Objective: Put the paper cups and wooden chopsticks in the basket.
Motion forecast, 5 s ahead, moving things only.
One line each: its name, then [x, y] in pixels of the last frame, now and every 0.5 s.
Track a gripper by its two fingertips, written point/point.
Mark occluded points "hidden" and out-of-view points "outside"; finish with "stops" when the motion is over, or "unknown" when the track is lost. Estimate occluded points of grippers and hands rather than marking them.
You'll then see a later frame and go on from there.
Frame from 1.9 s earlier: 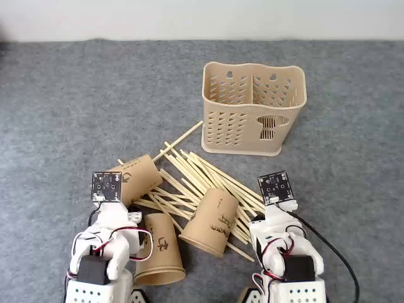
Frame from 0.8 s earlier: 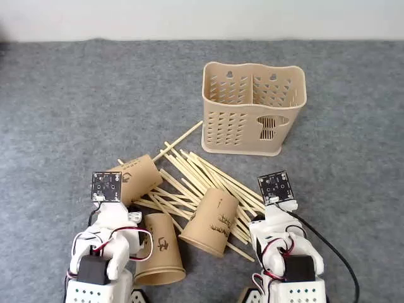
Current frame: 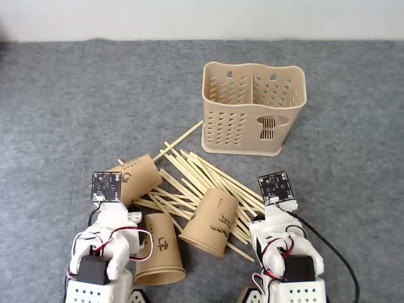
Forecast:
brown paper cup: [210, 223] [210, 223] [210, 223] [210, 223] [210, 223] [210, 223] [210, 223] [211, 202] [210, 190] [210, 181] [210, 175]
nested brown paper cups: [128, 182] [128, 182] [128, 182] [131, 189] [134, 199] stops
left gripper: [131, 206]/[121, 206] [131, 206]/[121, 206] [128, 195]/[114, 199] [99, 189]/[86, 194] [56, 189]/[49, 193] [57, 188]/[50, 192] stops
right gripper: [263, 211]/[271, 210] [263, 211]/[271, 210] [270, 209]/[278, 208] [260, 216]/[269, 213] [235, 232]/[246, 223] [212, 243]/[227, 224] [204, 240]/[220, 221] [208, 218]/[223, 197] [216, 209]/[230, 189] [224, 205]/[237, 186] [229, 201]/[241, 183]

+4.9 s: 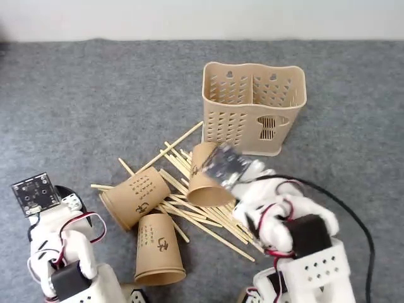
brown paper cup: [210, 175] [210, 175] [210, 175] [220, 181] [238, 192] [274, 207] [290, 191] [297, 180] [302, 175] [302, 171] [302, 170]
left gripper: [57, 186]/[50, 190] [57, 186]/[50, 190] [57, 186]/[50, 190] [57, 186]/[50, 190] [57, 186]/[51, 190] [58, 187]/[52, 191] [57, 187]/[51, 191] [57, 187]/[51, 191] [64, 185]/[58, 189] [82, 181]/[74, 183] [86, 170]/[71, 174]
right gripper: [231, 202]/[243, 184] [223, 196]/[235, 178] [216, 191]/[228, 171] [228, 193]/[237, 178] [250, 200]/[257, 190] [290, 204]/[297, 198] [308, 186]/[316, 182] [317, 176]/[324, 173] [323, 171]/[333, 167] [325, 166]/[343, 159] [319, 189]/[335, 180]

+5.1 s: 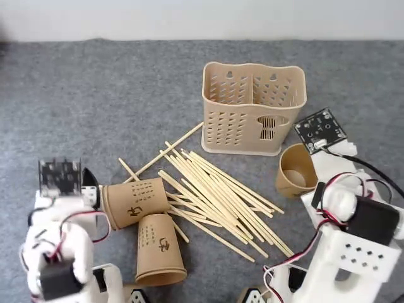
nested brown paper cups: [134, 203] [134, 203] [136, 215] [127, 230] [127, 230] [127, 230] [128, 230] [131, 227] [131, 227] [128, 229] [127, 230]
nested brown paper cups: [160, 250] [160, 250] [162, 275] [163, 286] stops
left gripper: [86, 168]/[69, 172] [109, 186]/[85, 191] [132, 191]/[106, 195] [140, 202]/[112, 204] [128, 210]/[103, 208] [124, 225]/[100, 220] [127, 232]/[107, 225] [125, 216]/[113, 212] [125, 203]/[115, 199] [109, 194]/[99, 191] [50, 192]/[39, 195]
right gripper: [318, 194]/[332, 186] [314, 204]/[328, 196] [313, 206]/[327, 198] [313, 206]/[327, 198] [313, 206]/[327, 198] [313, 206]/[327, 198] [313, 206]/[327, 198] [313, 206]/[327, 198] [313, 206]/[327, 198] [302, 205]/[317, 197] [237, 213]/[250, 201]

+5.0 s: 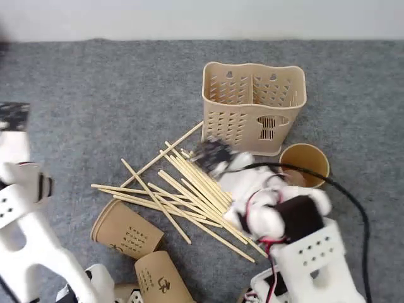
nested brown paper cups: [127, 230] [127, 230] [127, 230] [123, 229] [124, 222] [122, 214] [121, 208] [118, 205] [128, 184] [172, 157] [264, 138]
left gripper: [50, 192]/[39, 195] [5, 207]/[0, 211] outside outside outside outside outside outside outside outside outside
right gripper: [237, 213]/[250, 201] [172, 234]/[183, 214] [135, 247]/[150, 216] [125, 250]/[140, 214] [124, 240]/[138, 206] [121, 233]/[135, 198] [121, 230]/[137, 196] [119, 226]/[134, 191] [129, 205]/[144, 169] [176, 181]/[196, 149] [251, 161]/[288, 147]

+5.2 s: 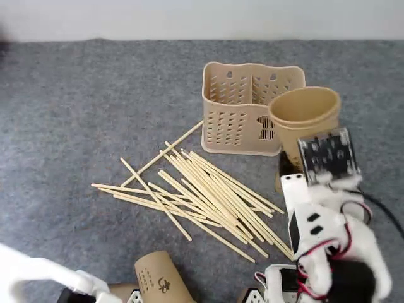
nested brown paper cups: [305, 131] [308, 137] [317, 143] [318, 146] [308, 159] [304, 165] stops
right gripper: [283, 153]/[328, 148] [285, 150]/[333, 146] [290, 151]/[340, 155] [288, 152]/[341, 160] [279, 153]/[332, 160] [282, 162]/[341, 166] [260, 182]/[319, 173] [214, 207]/[258, 185] [168, 245]/[203, 220] [157, 257]/[190, 233] [145, 269]/[177, 246]

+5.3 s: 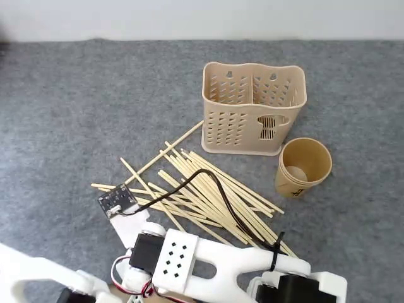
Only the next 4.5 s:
nested brown paper cups: [163, 286] [172, 288] [181, 289] [192, 289] [202, 289] [207, 287] [195, 285] [201, 244] [206, 231] [207, 230]
right gripper: [138, 276]/[170, 254] [143, 279]/[173, 258] [148, 282]/[177, 261] [162, 277]/[187, 260] [175, 268]/[199, 256] [176, 273]/[203, 259] [176, 260]/[201, 249] [186, 207]/[210, 196] [200, 159]/[228, 149] [199, 181]/[228, 170]

